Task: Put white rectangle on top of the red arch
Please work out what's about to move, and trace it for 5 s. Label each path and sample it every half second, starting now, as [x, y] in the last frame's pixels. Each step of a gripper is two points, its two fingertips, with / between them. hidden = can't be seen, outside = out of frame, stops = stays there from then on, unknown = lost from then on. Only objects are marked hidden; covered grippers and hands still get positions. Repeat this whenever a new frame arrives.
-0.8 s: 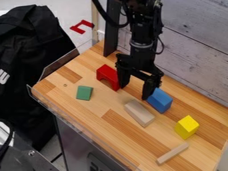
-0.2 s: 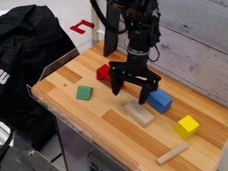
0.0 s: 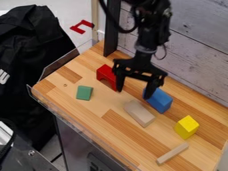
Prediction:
pale wooden rectangular block: [139, 113] [139, 113] [139, 113] [139, 113] [139, 113] [139, 113] [138, 114] [137, 108] [129, 88] [122, 79] [117, 75]
black robot gripper: [119, 92]/[146, 100] [129, 92]/[155, 93] [128, 107]/[154, 105] [129, 115]/[155, 110] [132, 117]/[156, 111] [130, 122]/[154, 115] [131, 123]/[151, 116] [131, 115]/[150, 109] [124, 96]/[142, 88] [118, 87]/[134, 79] [113, 84]/[128, 75]

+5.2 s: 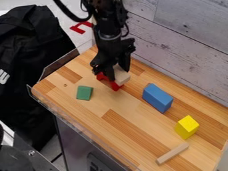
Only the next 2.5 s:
pale wooden rectangular block: [115, 72] [113, 72] [112, 75] [112, 72] stops
black robot gripper: [112, 81]/[126, 72] [110, 82]/[124, 72] [109, 85]/[122, 74] [109, 81]/[122, 71] stops

